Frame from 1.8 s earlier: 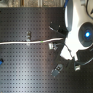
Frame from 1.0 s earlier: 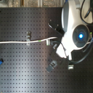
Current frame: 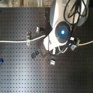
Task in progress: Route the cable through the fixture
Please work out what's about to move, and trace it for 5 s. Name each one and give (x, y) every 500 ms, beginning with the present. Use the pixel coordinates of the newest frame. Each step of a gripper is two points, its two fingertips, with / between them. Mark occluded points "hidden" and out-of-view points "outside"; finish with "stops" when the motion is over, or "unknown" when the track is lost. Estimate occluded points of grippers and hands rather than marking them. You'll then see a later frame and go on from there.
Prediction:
white cable: (51, 37) (51, 37) (51, 37) (51, 37) (50, 37) (50, 37) (50, 37) (50, 37) (50, 36) (49, 37) (49, 40)
robot's right gripper: (56, 39)/(56, 38) (56, 40)/(56, 39) (56, 39)/(57, 39) (56, 37)/(56, 37) (55, 37)/(56, 37) (53, 37)/(54, 37) (53, 38)/(53, 37) (53, 38)/(54, 37) (53, 38)/(54, 37) (52, 39)/(52, 38) (51, 42)/(52, 41)

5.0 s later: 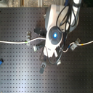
white cable: (49, 40) (48, 44) (48, 44) (48, 44) (48, 43) (48, 43) (48, 43) (48, 43) (49, 43) (49, 40) (49, 40)
robot's right gripper: (51, 42)/(52, 41) (50, 46)/(51, 46) (52, 47)/(52, 46) (52, 46)/(52, 45) (52, 46)/(52, 46) (53, 49)/(53, 48) (53, 48)/(54, 48) (53, 47)/(54, 47) (53, 46)/(54, 46) (53, 43)/(53, 42) (54, 42)/(55, 41)

